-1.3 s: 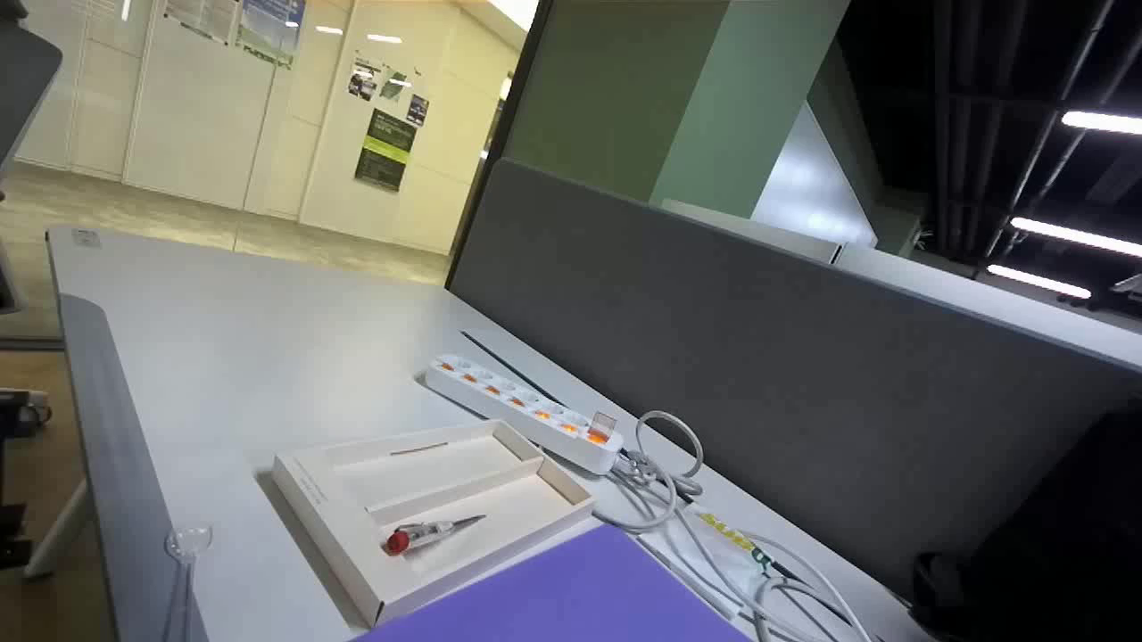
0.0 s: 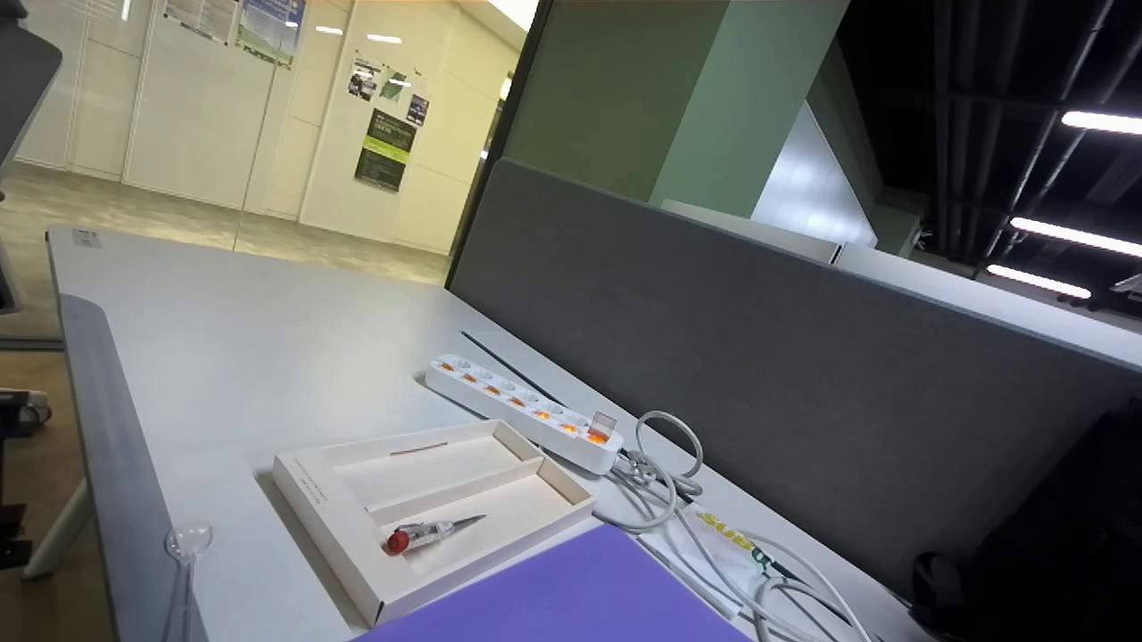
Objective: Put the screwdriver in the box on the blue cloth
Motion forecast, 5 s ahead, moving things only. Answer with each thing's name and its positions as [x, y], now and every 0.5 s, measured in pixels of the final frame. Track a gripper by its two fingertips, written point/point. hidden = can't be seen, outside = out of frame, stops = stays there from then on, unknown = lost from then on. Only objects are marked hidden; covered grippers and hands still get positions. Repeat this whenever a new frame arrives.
red-capped screwdriver: [428, 533] [428, 533] [428, 533] [428, 533] [428, 533] [428, 533] [428, 533] [428, 533] [428, 533] [439, 530] [493, 513]
black two-finger gripper: outside outside [570, 284]/[767, 322] [489, 338]/[638, 391] [451, 358]/[584, 413] [413, 377]/[529, 436] [379, 408]/[481, 470] [358, 455]/[448, 516] [363, 494]/[432, 544] [381, 522]/[431, 562] [450, 510]/[489, 539]

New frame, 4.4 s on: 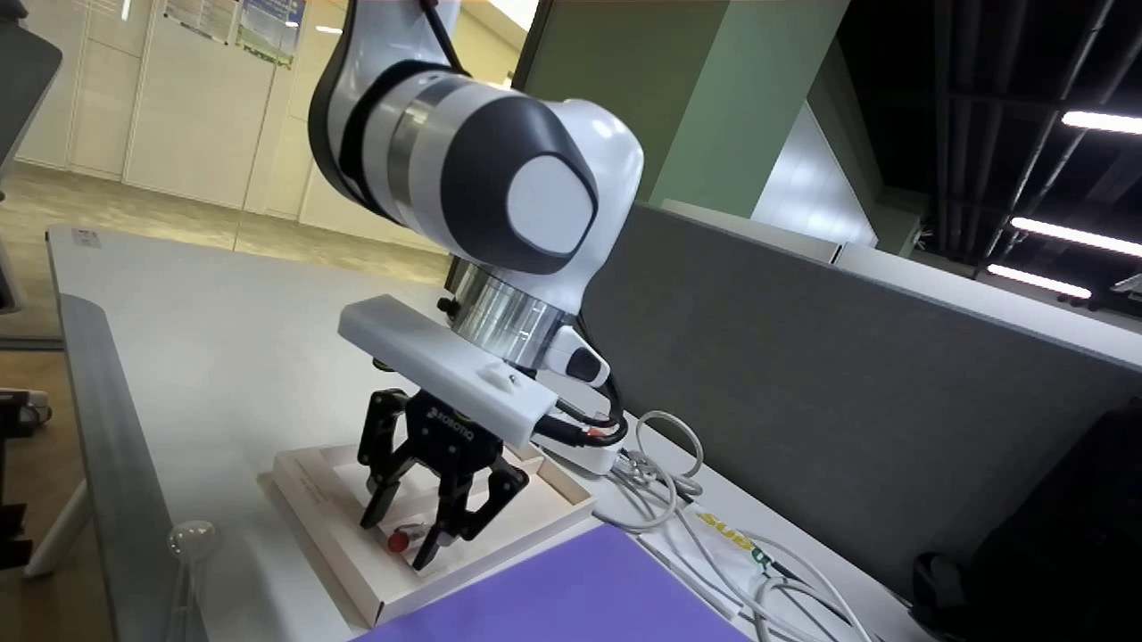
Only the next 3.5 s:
red-capped screwdriver: [428, 533] [483, 516] [537, 499] [591, 527] [619, 581] [584, 618] [575, 623] [569, 626]
black two-finger gripper: [368, 524]/[419, 567] [436, 512]/[477, 544] [504, 501]/[535, 521] [566, 533]/[593, 554] [596, 590]/[623, 614] [555, 624]/[588, 640] [540, 614]/[601, 640] [530, 608]/[610, 640]

